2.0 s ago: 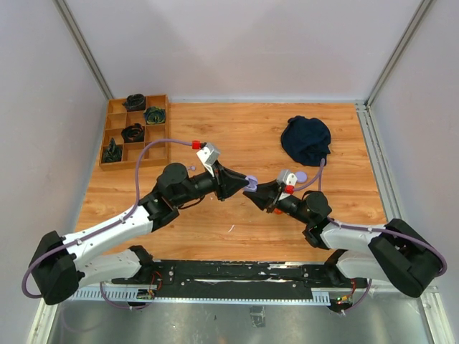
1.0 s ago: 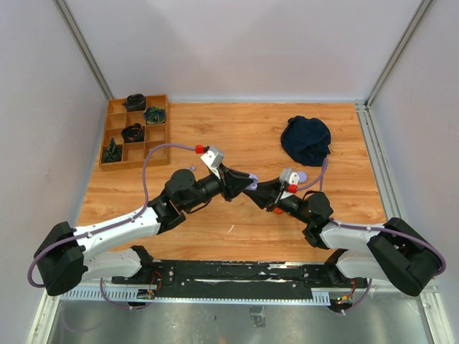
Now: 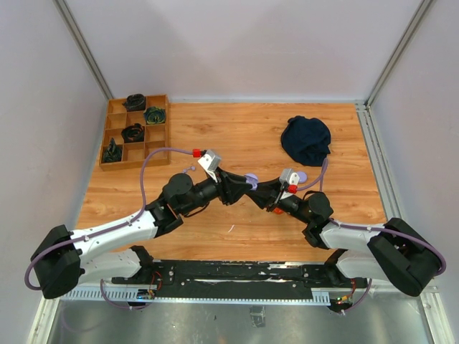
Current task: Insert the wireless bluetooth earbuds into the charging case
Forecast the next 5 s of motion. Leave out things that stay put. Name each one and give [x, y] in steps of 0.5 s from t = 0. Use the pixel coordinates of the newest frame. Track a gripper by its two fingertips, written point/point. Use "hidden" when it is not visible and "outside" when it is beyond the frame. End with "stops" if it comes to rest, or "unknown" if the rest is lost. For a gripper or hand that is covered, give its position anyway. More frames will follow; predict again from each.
lavender charging case: [251, 181] [251, 181] [251, 181] [251, 181] [250, 181] [251, 181] [256, 182] [261, 188] stops
robot's left gripper: [246, 179]/[252, 184] [247, 180]/[253, 186] [246, 182]/[253, 188] [247, 185]/[254, 192] [250, 187]/[257, 194] [251, 185]/[259, 192] [228, 180]/[242, 185] [214, 189]/[229, 190] [217, 193]/[232, 193] [218, 194]/[231, 195] [213, 197]/[224, 198]
robot's right gripper: [244, 189]/[246, 184] [244, 189]/[246, 184] [244, 189]/[246, 184] [244, 189]/[246, 184] [244, 189]/[246, 184] [244, 188]/[247, 184] [250, 189]/[253, 184] [257, 193]/[260, 189] stops

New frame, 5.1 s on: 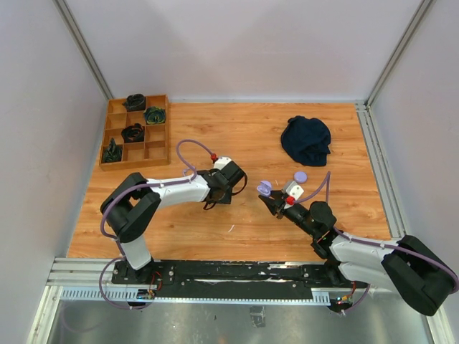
lavender charging case: [264, 188] [264, 188] [264, 188] [264, 188] [262, 189] [261, 186] [260, 182] stops
lavender earbud: hidden hidden [222, 199] [222, 199] hidden hidden hidden [249, 173] [256, 176] stops
robot's left gripper: [213, 197]/[224, 198] [223, 190]/[230, 191] [222, 194]/[228, 195] [223, 194]/[226, 195] [223, 194]/[226, 195] [231, 179]/[234, 179] [238, 175]/[240, 176] [250, 173]/[252, 174] [255, 175]/[257, 176] stops
robot's right gripper: [260, 194]/[264, 190] [260, 194]/[264, 190] [260, 194]/[264, 190] [260, 194]/[264, 190] [258, 196]/[261, 192] [256, 191]/[260, 186] [254, 188]/[257, 183] stops

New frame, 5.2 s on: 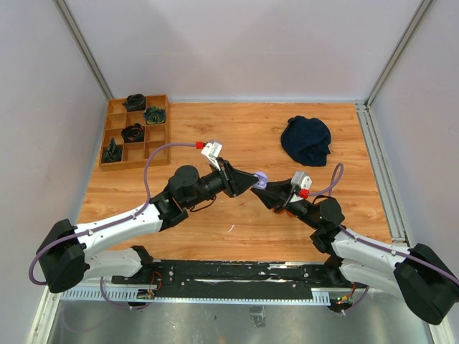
lavender charging case: [260, 181] [259, 182] [255, 183] [251, 186] [249, 192] [250, 195] [253, 195] [263, 202] [265, 207] stops
robot's left gripper: [256, 177]/[258, 178] [247, 177]/[256, 181] [241, 175]/[253, 182] [249, 188]/[257, 195] [249, 183]/[255, 191] [250, 185]/[254, 193] [217, 170]/[236, 176] [184, 160]/[209, 166] [172, 163]/[198, 167] [169, 162]/[196, 166] [167, 162]/[194, 166]
robot's right gripper: [252, 187]/[255, 182] [252, 187]/[255, 182] [248, 190]/[251, 184] [244, 195]/[246, 189] [242, 199]/[244, 193] [242, 202]/[244, 196] [249, 201]/[252, 197] [262, 208]/[265, 206] [262, 213]/[265, 212] [262, 215]/[270, 212] [271, 198]/[283, 193]

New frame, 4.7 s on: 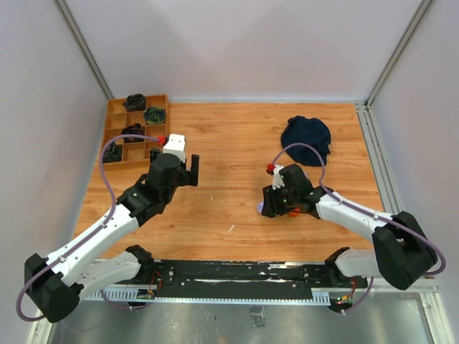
lavender charging case: [301, 177] hidden hidden [299, 178] [295, 182] [294, 182] [293, 181] hidden hidden [248, 183] [243, 183]
robot's left gripper: [168, 162]/[194, 166] [167, 162]/[193, 165] [165, 162]/[192, 165] [165, 162]/[191, 164] [165, 162]/[192, 164] [165, 162]/[192, 164] [167, 162]/[193, 165] [176, 165]/[201, 168] [193, 166]/[215, 168] [215, 177]/[232, 178] [228, 180]/[241, 181]
robot's right gripper: [263, 213]/[271, 209] [282, 192]/[296, 187] [293, 177]/[311, 173] [287, 178]/[303, 174] [283, 184]/[298, 180] [285, 188]/[298, 184] [286, 185]/[297, 181] [281, 186]/[292, 182] [260, 180]/[271, 174] [243, 187]/[253, 179] [235, 190]/[244, 180]

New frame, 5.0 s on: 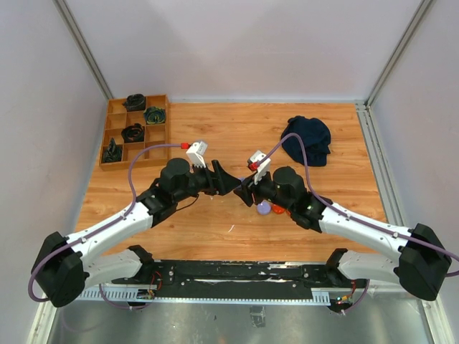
lavender charging case: [243, 183] [240, 183] [239, 185] [238, 186] [235, 187] [236, 191] stops
robot's left gripper: [228, 180]/[241, 181] [232, 182]/[240, 183] [236, 184]/[241, 185] [235, 184]/[239, 186] [233, 181]/[236, 184] [234, 191]/[236, 196] [235, 193]/[236, 199] [236, 193]/[237, 199] [236, 191]/[237, 200] [233, 182]/[238, 197] [230, 177]/[237, 192]
robot's right gripper: [235, 190]/[244, 180] [233, 189]/[242, 179] [233, 191]/[242, 181] [233, 194]/[245, 178] [240, 202]/[247, 180] [240, 206]/[242, 188] [238, 204]/[238, 193] stops

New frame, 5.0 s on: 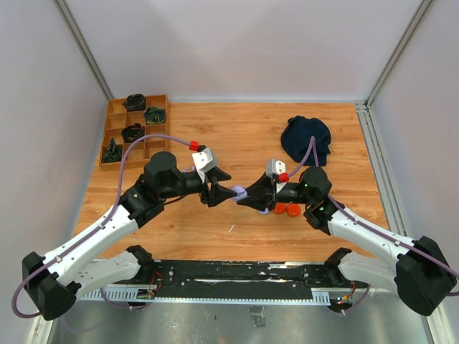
lavender charging case: [239, 193] [239, 192] [245, 191] stops
robot's left gripper: [231, 177]/[237, 192] [226, 169]/[236, 186] [202, 161]/[222, 167] [188, 166]/[208, 166] [184, 166]/[200, 164] [188, 167]/[202, 167] [189, 170]/[200, 170] [190, 166]/[197, 166] [190, 168]/[195, 168] [191, 168]/[195, 168] [197, 171]/[201, 172]
robot's right gripper: [237, 202]/[237, 195] [238, 201]/[238, 195] [244, 198]/[246, 192] stops

